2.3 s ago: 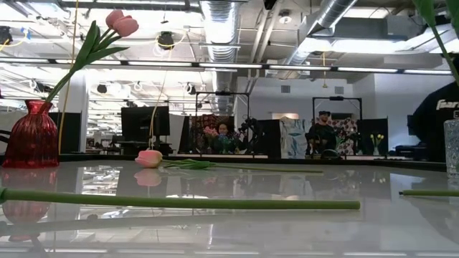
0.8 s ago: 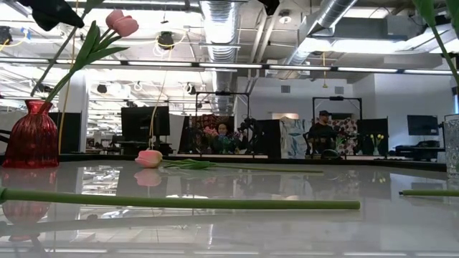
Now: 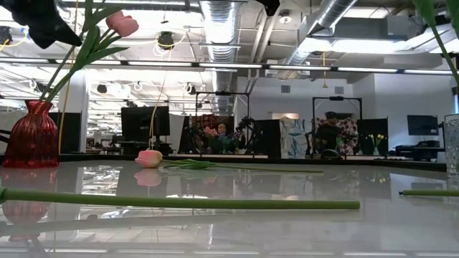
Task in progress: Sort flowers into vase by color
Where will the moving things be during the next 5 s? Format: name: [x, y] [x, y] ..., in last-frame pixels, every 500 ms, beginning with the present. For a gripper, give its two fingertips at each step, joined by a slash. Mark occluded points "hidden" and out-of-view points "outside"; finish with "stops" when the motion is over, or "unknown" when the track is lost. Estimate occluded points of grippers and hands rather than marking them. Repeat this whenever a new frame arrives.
red glass vase: [32, 135] [25, 135] [19, 135] stops
pink tulip: [85, 53] [81, 53] [77, 54] stops
pink tulip: [83, 34] [80, 42] [77, 43] [79, 45] stops
robot's left gripper: [82, 45]/[82, 45] [64, 64]/[64, 64] [64, 64]/[63, 64] [56, 55]/[53, 50] [42, 28]/[38, 20] [22, 24]/[18, 17] [2, 34]/outside outside outside [11, 38]/[3, 31] outside
robot's right gripper: outside outside outside outside outside [276, 20]/[277, 38] [269, 5]/[273, 23] outside/[272, 18] outside/[261, 18] [248, 61]/[254, 73] [231, 123]/[236, 131]

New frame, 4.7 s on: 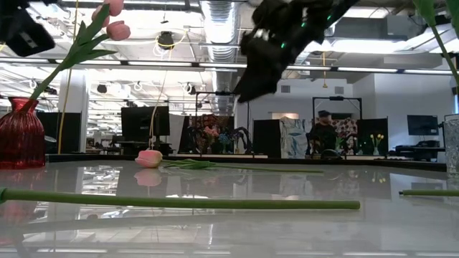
pink tulip: [208, 165] [208, 165] [208, 165] [208, 165] [217, 132] [254, 11] hidden hidden hidden hidden hidden
robot's left gripper: [2, 36]/outside outside outside outside outside outside outside outside outside outside outside
robot's right gripper: [235, 91]/[240, 101] [229, 131]/[233, 138] [232, 158]/[236, 160] [237, 173]/[238, 172] [235, 137]/[235, 137] [267, 29]/[267, 29] outside outside outside outside outside

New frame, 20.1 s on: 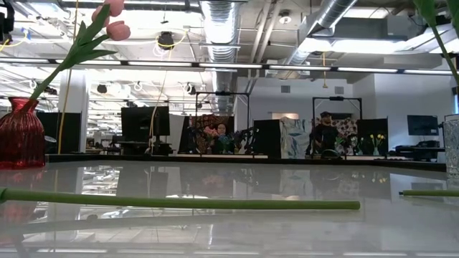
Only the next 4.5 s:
green flower stem: [430, 193] [435, 197] [422, 155] hidden hidden hidden hidden hidden hidden hidden

